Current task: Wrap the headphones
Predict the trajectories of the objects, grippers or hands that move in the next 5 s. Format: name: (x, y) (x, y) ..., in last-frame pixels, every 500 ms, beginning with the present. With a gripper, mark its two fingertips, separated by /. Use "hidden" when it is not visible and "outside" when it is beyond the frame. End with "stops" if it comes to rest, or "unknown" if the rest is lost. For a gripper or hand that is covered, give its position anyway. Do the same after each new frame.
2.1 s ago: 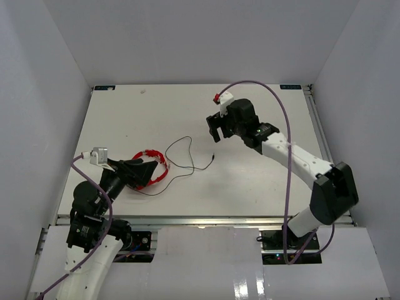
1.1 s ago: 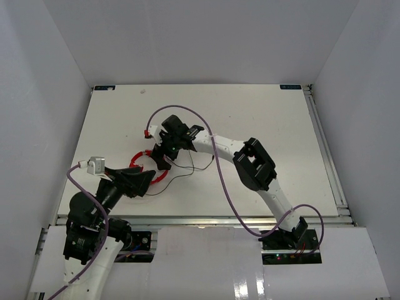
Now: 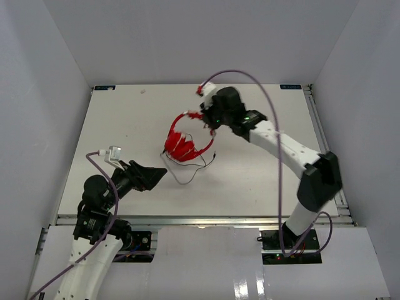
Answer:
red headphones: (189, 137) (255, 110) (255, 111) (256, 105) (254, 117) (242, 155) (243, 154) (234, 123) (227, 110) (232, 106) (240, 132)
thin black headphone cable: (189, 163) (208, 142) (206, 140) (211, 137) (213, 145) (202, 155) (203, 149) (210, 153) (215, 149) (215, 141) (211, 149)
robot's left gripper: (155, 168)/(166, 168) (194, 163)/(205, 168) (213, 152)/(225, 165) (222, 157)/(224, 159) (215, 153)/(215, 153) (208, 148)/(208, 148) (213, 129)/(213, 129) (237, 145)/(237, 145) (227, 149)/(234, 150) (224, 156)/(232, 163) (211, 141)/(211, 141)
robot's right gripper: (202, 120)/(203, 119) (280, 106)/(281, 107) (277, 110)/(278, 110) (280, 101)/(281, 101) (275, 108)/(276, 108) (247, 130)/(248, 129) (262, 136)/(263, 136) (254, 116)/(255, 116) (252, 107)/(253, 107) (251, 99)/(251, 99) (243, 127)/(243, 126)

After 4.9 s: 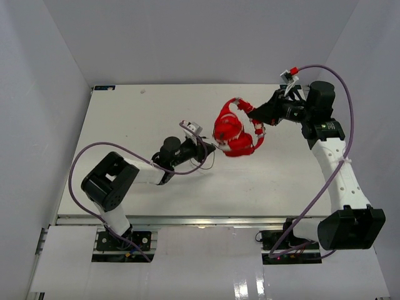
red headphones: (239, 128) (243, 149) (239, 134) (236, 118) (233, 111) (234, 112) (235, 115) (240, 125) (241, 150) (233, 133) (234, 132)
thin black headphone cable: (209, 150) (218, 144) (219, 158) (225, 139) (224, 125) (225, 129) (225, 127) (232, 138) (233, 166) (225, 151) (228, 147)
robot's left gripper: (215, 147)/(215, 147) (205, 122)/(205, 122) (234, 154)/(234, 154) (233, 158)/(241, 163) (225, 160)/(236, 169) (213, 159)/(222, 169) (223, 157)/(232, 166) (223, 159)/(223, 159) (209, 140)/(209, 140) (213, 171)/(218, 184) (236, 155)/(236, 155)
robot's right gripper: (248, 113)/(248, 113) (254, 132)/(255, 131) (263, 124)/(264, 124) (261, 118)/(262, 118) (256, 110)/(256, 110) (256, 107)/(257, 107) (255, 108)/(256, 108) (254, 114)/(254, 114) (255, 130)/(255, 129) (245, 116)/(245, 116) (246, 115)/(246, 114)

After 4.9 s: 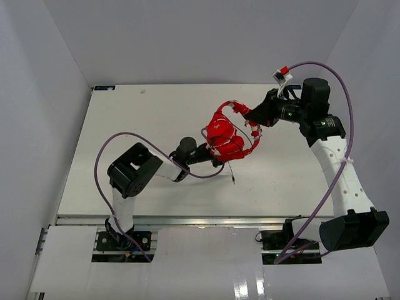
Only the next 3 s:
red headphones: (233, 131) (237, 134) (241, 146) (244, 141) (239, 143) (237, 147) (237, 151)
thin black headphone cable: (227, 146) (231, 150) (227, 150) (228, 150) (228, 152) stops
robot's left gripper: (235, 153)/(236, 156) (223, 162)/(223, 162) (210, 128)/(210, 128) (225, 145)/(225, 145) (239, 138)/(239, 138) (236, 144)/(243, 140) (230, 149)/(244, 148)
robot's right gripper: (245, 115)/(245, 115) (248, 116)/(249, 115) (263, 132)/(264, 132) (267, 123)/(268, 123) (260, 131)/(261, 131) (258, 147)/(259, 147) (248, 144)/(265, 141)

